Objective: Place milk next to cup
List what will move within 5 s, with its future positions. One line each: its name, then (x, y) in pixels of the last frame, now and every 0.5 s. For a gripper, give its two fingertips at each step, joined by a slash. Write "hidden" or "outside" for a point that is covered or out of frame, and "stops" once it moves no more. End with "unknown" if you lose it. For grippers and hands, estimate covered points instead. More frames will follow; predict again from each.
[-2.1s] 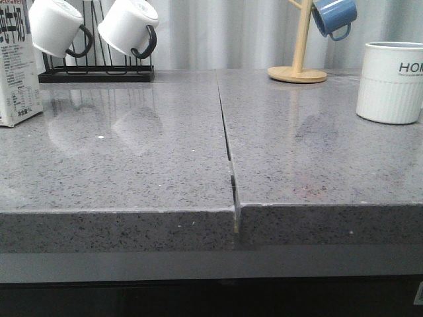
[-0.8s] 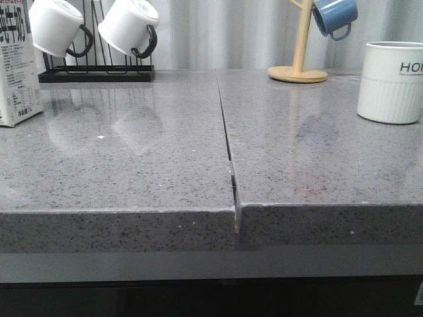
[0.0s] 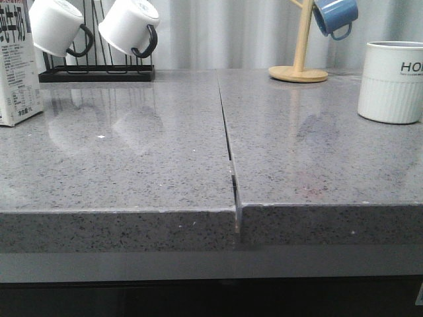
white ribbed HOME mug: (396, 83) (396, 82) (395, 81) (374, 57) (274, 54) (233, 84) (228, 92) stops
robot's right gripper: outside outside outside outside (306, 41)/(310, 41) (263, 86)/(266, 86) (267, 84)/(281, 85) (353, 63)/(356, 63) outside outside outside

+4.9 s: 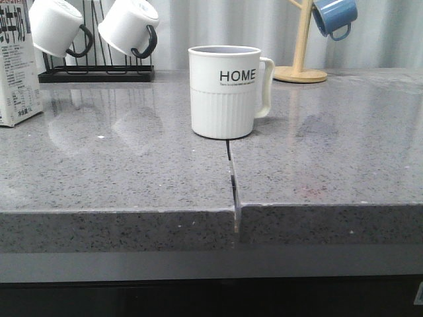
blue and white milk carton: (7, 59) (7, 59) (7, 59) (6, 58) (11, 50) (42, 33) (93, 41) (145, 60) (151, 61) (154, 63) (154, 63)
robot's left gripper: outside outside outside outside/(42, 44) outside/(33, 27) (41, 4)/outside (123, 35)/(153, 29) (166, 49)/(196, 43) (158, 54)/(207, 46) (89, 19)/(118, 14) outside

